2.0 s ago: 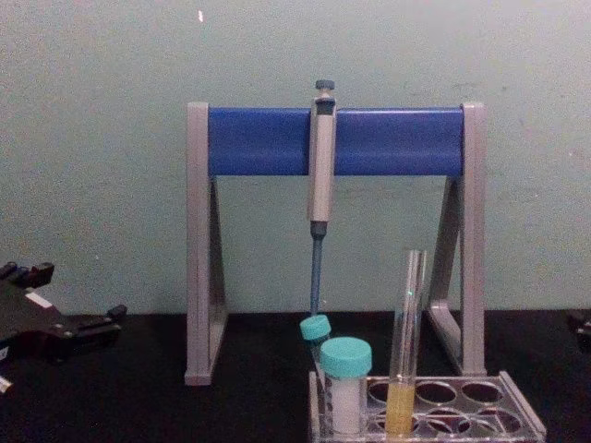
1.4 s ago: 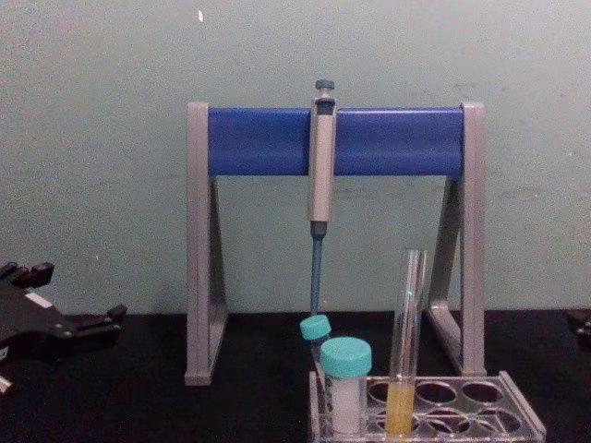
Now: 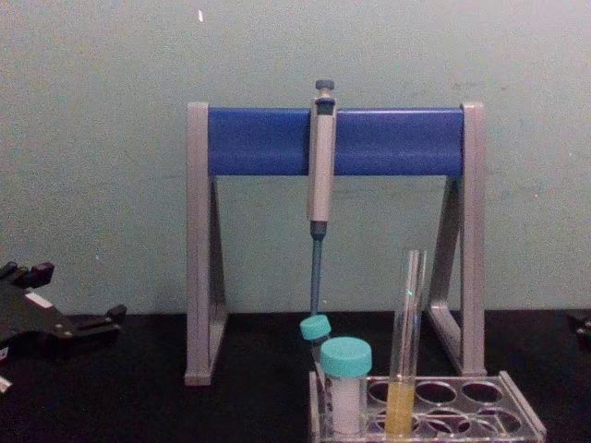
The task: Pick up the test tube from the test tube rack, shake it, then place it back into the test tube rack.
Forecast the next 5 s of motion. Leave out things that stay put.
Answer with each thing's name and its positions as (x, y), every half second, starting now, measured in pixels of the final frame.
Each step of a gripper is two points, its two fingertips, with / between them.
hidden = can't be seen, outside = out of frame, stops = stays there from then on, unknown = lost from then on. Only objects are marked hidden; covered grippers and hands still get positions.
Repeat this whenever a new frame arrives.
robot's right gripper: (574, 317)/outside (574, 317)/outside (565, 314)/outside (512, 327)/(578, 297) (442, 349)/(497, 327) (384, 335)/(437, 315) (361, 329)/(412, 310) (363, 327)/(411, 309) (375, 321)/(401, 312) (385, 320)/(397, 315) (385, 320)/(397, 315)

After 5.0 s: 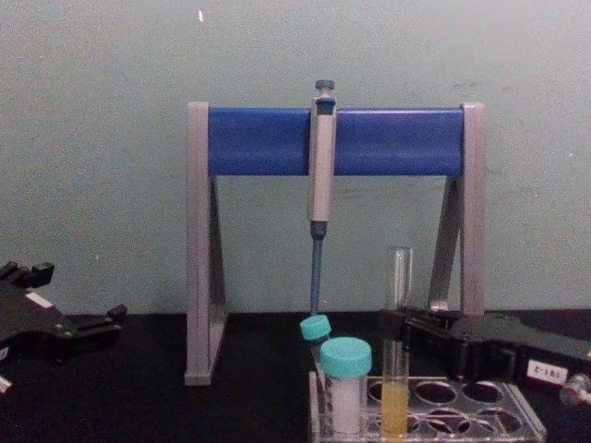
glass test tube with yellow liquid: (396, 359) (402, 341) (416, 294) (427, 229) (427, 221) (439, 223) (426, 226) (413, 229) (436, 219) (434, 225) (424, 236)
robot's right gripper: (385, 320)/(397, 315) (388, 304)/(400, 297) (406, 242)/(418, 235) (423, 172)/(435, 168) (414, 177)/(427, 173) (444, 179)/(457, 175) (429, 198)/(442, 193) (396, 185)/(409, 180) (426, 172)/(439, 168) (479, 180)/(493, 175) (426, 201)/(438, 195)

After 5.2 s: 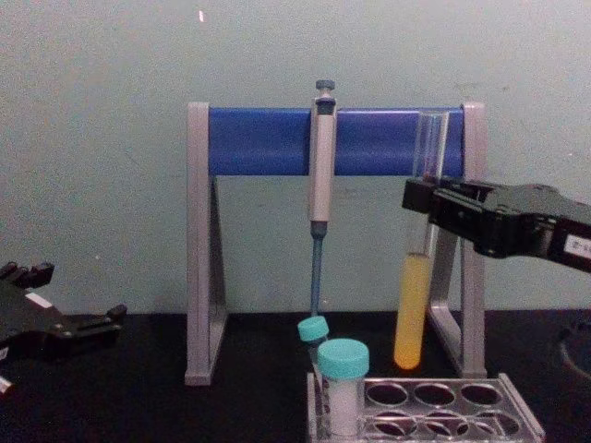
glass test tube with yellow liquid: (420, 240) (431, 226) (459, 228) (479, 247) (461, 238) (442, 229) (440, 231) (441, 230) (436, 241) (429, 256) (418, 295)
robot's right gripper: (411, 190)/(424, 185) (421, 180)/(434, 175) (456, 176)/(470, 172) (454, 205)/(467, 199) (410, 184)/(423, 180) (430, 180)/(443, 176) (432, 184)/(445, 180) (433, 182)/(447, 178) (434, 180)/(446, 177) (424, 199)/(434, 195) (409, 239)/(420, 234)

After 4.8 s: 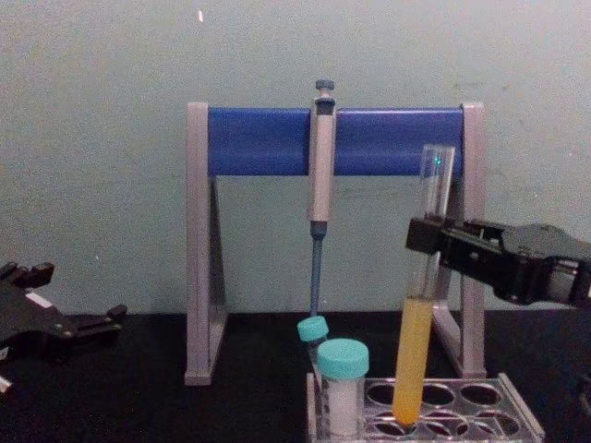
glass test tube with yellow liquid: (421, 285) (414, 309) (407, 329) (401, 346) (396, 359) (391, 359) (385, 360) stops
robot's right gripper: (414, 228)/(425, 223) (403, 253)/(414, 247) (396, 287)/(407, 280) (387, 310)/(398, 302) (384, 323)/(395, 315) (384, 323)/(395, 315) (370, 329)/(402, 307) (362, 336)/(412, 302) (364, 310)/(413, 276) (462, 170)/(526, 152) (539, 269)/outside

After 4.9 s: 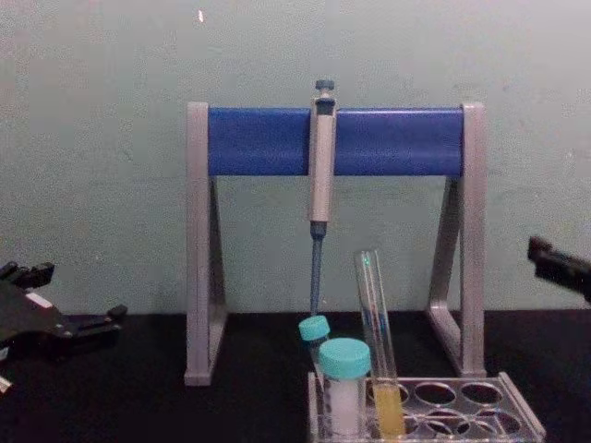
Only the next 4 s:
robot's right gripper: (535, 242)/outside (539, 349)/outside (536, 371)/outside stops

